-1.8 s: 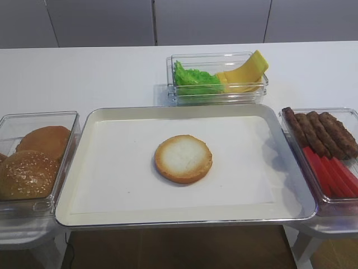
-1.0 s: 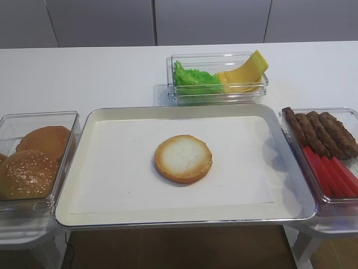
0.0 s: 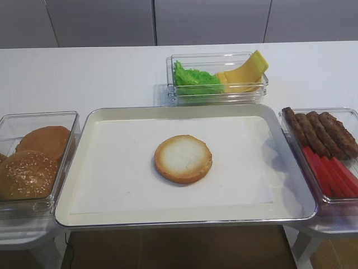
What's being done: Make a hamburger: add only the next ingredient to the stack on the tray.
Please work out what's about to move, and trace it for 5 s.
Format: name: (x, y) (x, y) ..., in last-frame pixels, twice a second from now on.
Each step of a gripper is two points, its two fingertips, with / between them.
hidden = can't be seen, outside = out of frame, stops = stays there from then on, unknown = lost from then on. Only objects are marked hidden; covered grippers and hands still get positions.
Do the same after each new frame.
red tomato slice: (318, 171) (318, 171) (318, 171) (318, 171) (318, 171) (318, 171) (319, 171) (320, 164) (316, 116) (263, 113) (211, 130)
robot's right gripper: outside outside (353, 88)/outside (300, 148)/(331, 142) (297, 157)/(315, 153) (298, 160)/(315, 155) (307, 159)/(311, 158) (310, 149)/(315, 148) (317, 93)/(322, 92) (260, 79)/(264, 78) (202, 118)/(205, 116)

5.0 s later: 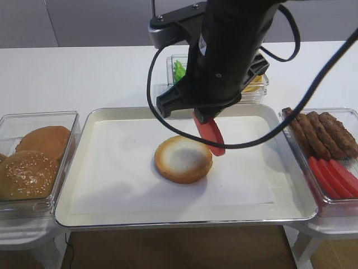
red tomato slice: (209, 131) (206, 130) (204, 131) (202, 137) (194, 146) (189, 155) stops
robot's right gripper: (201, 119)/(204, 117) (196, 119)/(199, 117) (195, 122)/(198, 120) (191, 125)/(196, 122) (179, 133)/(197, 125) (181, 139)/(206, 127) (260, 85)/(289, 79) (342, 92)/outside outside outside outside

